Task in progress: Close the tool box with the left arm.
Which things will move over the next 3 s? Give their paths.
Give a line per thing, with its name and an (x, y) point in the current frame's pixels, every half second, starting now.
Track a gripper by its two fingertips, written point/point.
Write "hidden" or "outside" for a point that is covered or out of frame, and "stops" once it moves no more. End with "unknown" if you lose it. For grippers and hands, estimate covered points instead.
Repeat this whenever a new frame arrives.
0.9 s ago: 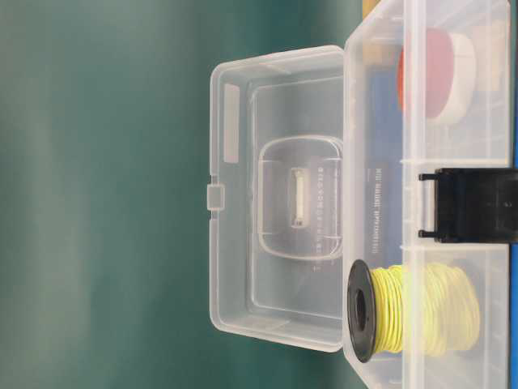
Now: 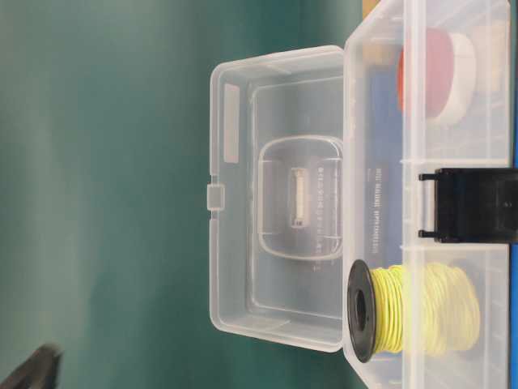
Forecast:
clear plastic tool box lid: (278, 199) (278, 199) (274, 199) (265, 200) (256, 201) (285, 200) (339, 197)
black robot gripper: (59, 353)/(51, 347) (147, 296)/(142, 290) (195, 263)/(192, 257) (186, 264)/(182, 258) (178, 265)/(172, 258) (161, 305)/(155, 298) (140, 369)/(134, 363)

